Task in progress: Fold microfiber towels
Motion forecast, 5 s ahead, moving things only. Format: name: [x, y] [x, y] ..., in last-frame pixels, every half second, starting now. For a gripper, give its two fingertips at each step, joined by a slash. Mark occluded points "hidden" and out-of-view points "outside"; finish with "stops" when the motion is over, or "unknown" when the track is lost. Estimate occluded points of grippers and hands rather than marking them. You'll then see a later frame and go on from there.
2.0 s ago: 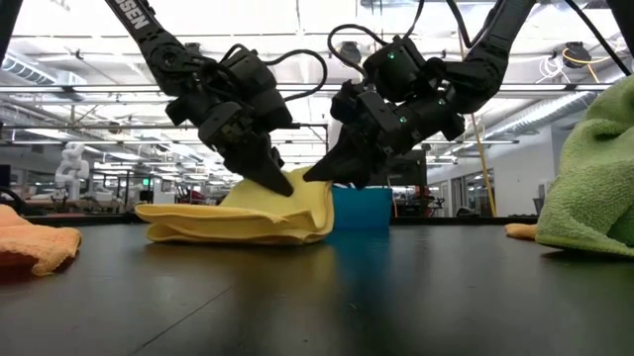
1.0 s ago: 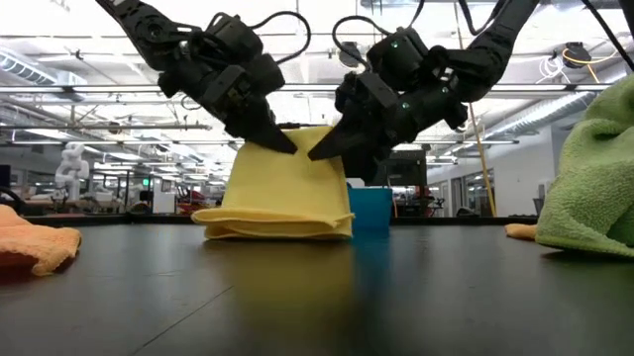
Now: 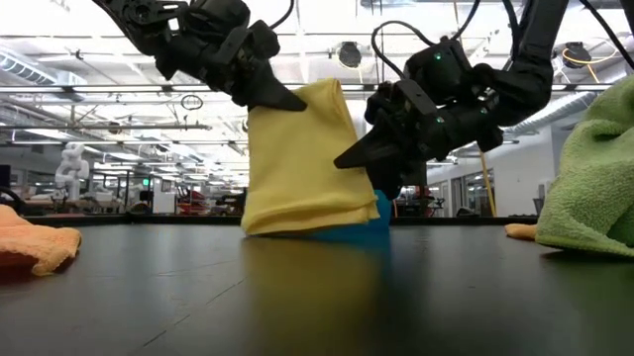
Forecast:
yellow microfiber towel: [305, 162] [305, 140] [316, 100] [327, 115] [330, 119] [330, 123] [327, 142] [324, 163] [323, 171] [317, 184] [320, 199]
left gripper: [306, 109]/[302, 106] [304, 82]/[301, 80] [296, 70]/[291, 70] [308, 82]/[299, 88] [320, 84]/[311, 90] [317, 85]/[314, 83] [300, 113]/[298, 111] [291, 134]/[288, 132] [289, 144]/[286, 142] [284, 162]/[280, 160] [281, 186]/[276, 186]
right gripper: [334, 163]/[346, 170] [336, 174]/[341, 176] [357, 104]/[361, 106] [366, 114]/[370, 116] [365, 112]/[369, 114] [364, 114]/[368, 115] [359, 128]/[363, 129] [357, 144]/[361, 145] [357, 150]/[361, 151] [352, 174]/[356, 174] [354, 184]/[359, 185]

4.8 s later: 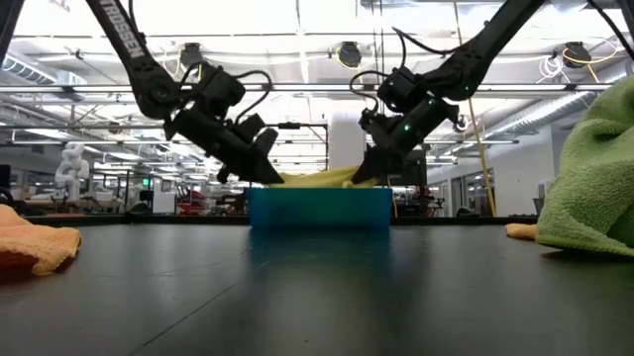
green microfiber towel: [599, 183] [599, 183] [599, 183] [599, 183] [599, 183] [599, 183] [599, 183] [599, 183] [599, 183] [598, 192] [548, 184]
left gripper: [284, 182]/[280, 182] [276, 193]/[269, 192] [293, 129]/[287, 132] [258, 101]/[254, 106] [230, 74]/[229, 82] [224, 74]/[224, 82] [221, 80]/[223, 89] [221, 80]/[223, 88] [219, 78]/[222, 87] [219, 77]/[222, 86] [224, 74]/[227, 84]
right gripper: [352, 181]/[356, 182] [358, 189]/[365, 190] [354, 144]/[361, 145] [369, 124]/[373, 128] [397, 132]/[402, 135] [473, 150]/[471, 146] [527, 150]/[522, 144] [578, 130]/[566, 130] [599, 117]/[575, 135] [604, 142]/[586, 152] [537, 111]/[527, 117]

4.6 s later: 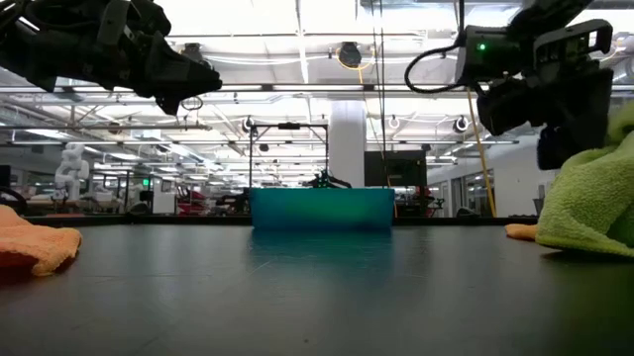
green microfiber towel: [597, 195] [536, 181] [475, 168] [429, 159] [407, 154] [385, 150] [385, 141] [383, 134] [388, 126] [384, 118] [384, 118]
left gripper: [219, 76]/[222, 86] [225, 73]/[228, 84] [232, 70]/[234, 81] [242, 76]/[244, 89] [258, 94]/[259, 110] [273, 112]/[274, 131] [256, 145]/[259, 163] [291, 167]/[292, 188] [331, 177]/[327, 194] [350, 164]/[341, 185] [349, 183]/[346, 186]
right gripper: [605, 148]/[588, 155] [520, 102]/[511, 107] [434, 55]/[434, 59] [382, 23]/[387, 26] [380, 15]/[385, 18] [378, 7]/[383, 10] [381, 0]/[386, 3] [386, 0]/[391, 0] stops

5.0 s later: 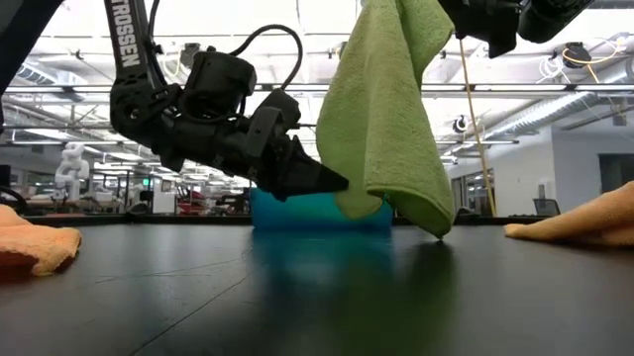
green microfiber towel: [384, 118] [356, 150] [328, 183] [307, 209] [314, 210] [322, 212] [318, 212] [296, 211] [283, 213] [292, 212] [309, 205]
left gripper: [349, 183]/[346, 186] [299, 181]/[299, 182] [250, 179]/[252, 177] [214, 177]/[218, 173] [234, 172]/[238, 168] [254, 167]/[258, 162] [247, 171]/[252, 166] [202, 188]/[208, 183] [184, 201]/[190, 196] [202, 201]/[208, 196] [205, 179]/[211, 174]
right gripper: [386, 0]/[391, 0] [380, 58]/[387, 58] [373, 115]/[384, 117] [365, 160]/[377, 163] [352, 157]/[362, 160] [339, 153]/[347, 157] [330, 148]/[336, 153] [327, 143]/[333, 147] [352, 196]/[369, 200] [358, 210]/[370, 214] [365, 191]/[372, 194]

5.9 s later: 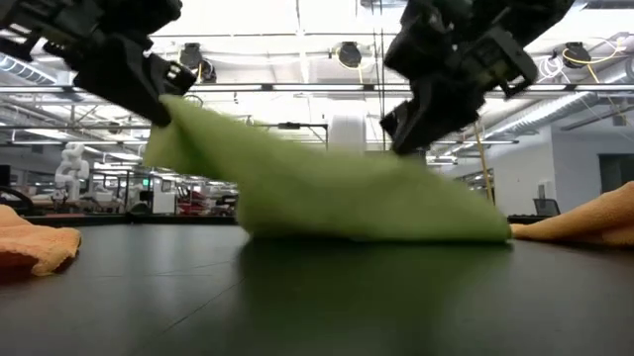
green microfiber towel: [329, 187] [291, 220] [326, 223] [329, 209] [328, 194] [327, 185] [326, 184] [316, 181] [300, 170] [298, 163] [287, 177]
left gripper: [163, 126]/[169, 121] [147, 194]/[153, 189] [209, 184]/[215, 178] [228, 138]/[233, 133] [245, 97]/[249, 92] [255, 73]/[259, 68] [249, 81]/[253, 76] [241, 93]/[245, 88] [239, 91]/[244, 87] [250, 71]/[255, 68] [237, 98]/[242, 95]
right gripper: [393, 150]/[401, 153] [344, 187]/[352, 189] [364, 219]/[377, 223] [330, 154]/[338, 157] [311, 99]/[309, 112] [297, 68]/[292, 87] [292, 86]/[293, 95] [288, 95]/[293, 98] [293, 82]/[298, 85] [304, 72]/[309, 75] [312, 85]/[317, 89]

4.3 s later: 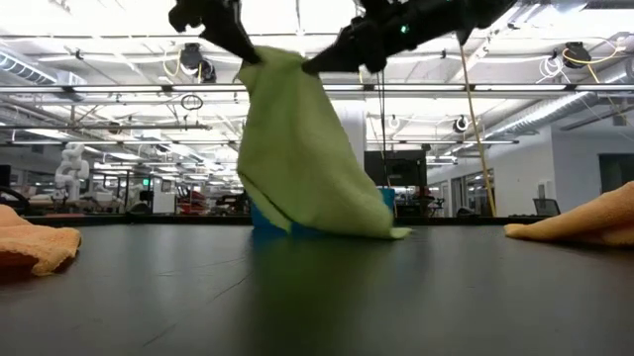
green microfiber towel: [301, 158] [290, 172] [279, 187] [268, 201] [259, 202] [250, 204] [242, 205] [242, 208] [258, 222] stops
left gripper: [255, 62]/[260, 59] [241, 89]/[247, 86] [228, 116]/[234, 112] [215, 143]/[221, 138] [222, 122]/[223, 119] [230, 100]/[225, 99] [236, 101]/[227, 102] [237, 167]/[229, 169] [238, 156]/[232, 151] [247, 204]/[238, 203] [250, 219]/[240, 216]
right gripper: [301, 67]/[306, 70] [309, 81]/[314, 84] [318, 94]/[322, 98] [326, 108]/[330, 112] [327, 111]/[331, 115] [328, 113]/[332, 117] [330, 118]/[334, 122] [336, 128]/[340, 132] [334, 125]/[338, 129] [338, 131]/[342, 135] [343, 140]/[347, 144]

